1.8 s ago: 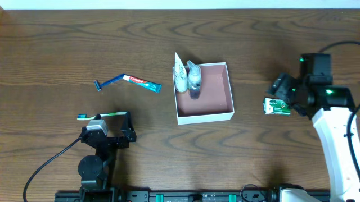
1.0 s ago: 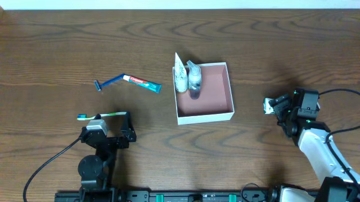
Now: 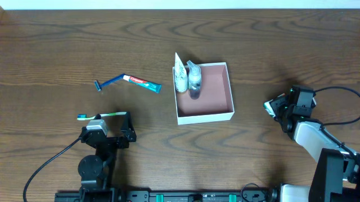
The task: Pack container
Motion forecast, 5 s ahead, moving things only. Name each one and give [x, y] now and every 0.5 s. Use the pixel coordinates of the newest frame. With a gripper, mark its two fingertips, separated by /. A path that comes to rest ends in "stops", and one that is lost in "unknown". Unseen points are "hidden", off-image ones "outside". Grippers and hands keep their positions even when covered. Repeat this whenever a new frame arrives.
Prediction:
green and white soap box: [277, 105] [276, 111] [273, 118] [254, 94] [246, 93] [244, 93] [244, 93] [245, 93] [252, 92] [245, 71] [216, 80]
robot's right gripper: [277, 100]/[282, 110] [273, 108]/[280, 116] [269, 115]/[277, 122] [263, 86]/[271, 89] [247, 76]/[256, 76] [242, 84]/[255, 89] [240, 89]/[253, 95] [240, 94]/[251, 99] [246, 95]/[255, 99] [247, 64]/[258, 67] [208, 80]/[220, 82]

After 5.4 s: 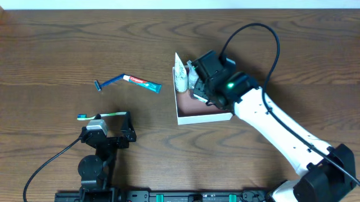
green and white soap box: [205, 89] [195, 102] hidden hidden hidden hidden hidden hidden hidden [195, 109] [195, 109]
robot's right gripper: [201, 86]/[212, 91] [193, 94]/[202, 102] [193, 97]/[199, 106] [191, 99]/[197, 109] [190, 99]/[196, 108] [189, 98]/[196, 109] [188, 96]/[196, 111] [178, 92]/[196, 101] [193, 93]/[224, 88] [287, 65]/[318, 83] [290, 72]/[315, 91]

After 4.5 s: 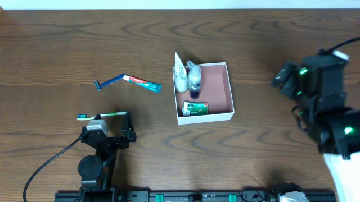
green and white toothbrush: [102, 116] [102, 116] hidden [105, 116] [105, 116] [105, 116] [105, 116] [106, 118] [109, 117] [111, 108] hidden
robot's left gripper: [99, 115]/[127, 112] [100, 115]/[127, 112] [105, 119]/[131, 114] [103, 103]/[130, 94] [106, 122]/[126, 103] [108, 128]/[117, 104] [112, 121]/[115, 111] [113, 125]/[114, 123] [115, 124]/[115, 124] [118, 102]/[119, 102] [124, 86]/[130, 85]
robot's right gripper: [287, 65]/[318, 83] [290, 72]/[315, 91] [283, 76]/[307, 94] stops

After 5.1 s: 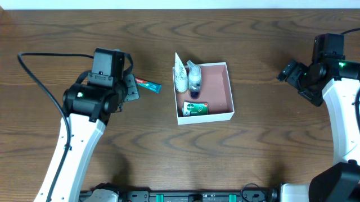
green and white toothbrush: hidden hidden [114, 89] [114, 89] [114, 89] [115, 89] [118, 89] [119, 90] [118, 90] [141, 68] [192, 70]
robot's left gripper: [120, 86]/[129, 84] [102, 86]/[124, 82] [102, 90]/[122, 88] [105, 86]/[124, 86] [106, 90]/[124, 89] [112, 88]/[119, 88] [114, 89]/[120, 88] [118, 91]/[118, 91] [116, 92]/[116, 91] [141, 67]/[142, 67] [200, 68]/[200, 69]

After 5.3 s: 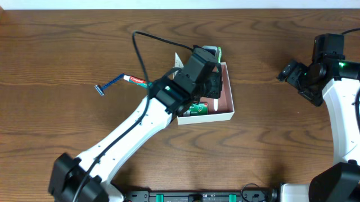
green and white toothbrush: [217, 79] [210, 84] [209, 84] stops
robot's left gripper: [216, 78]/[216, 78] [209, 82]/[210, 82] [208, 82]/[209, 82] [206, 81]/[209, 82] [206, 81]/[209, 82] [208, 88]/[211, 88] [202, 86]/[210, 87] [202, 89]/[210, 91] [203, 89]/[209, 90] [208, 66]/[219, 70] [206, 58]/[220, 64]

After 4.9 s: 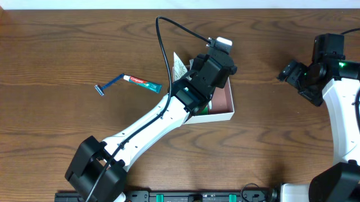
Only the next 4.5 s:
robot's left gripper: [208, 55]/[221, 60] [212, 78]/[223, 87] [213, 86]/[222, 100] [211, 86]/[219, 100] [209, 88]/[219, 96] [206, 91]/[217, 94] [203, 91]/[214, 93] [206, 90]/[212, 92] [205, 92]/[213, 94] [208, 94]/[209, 94]

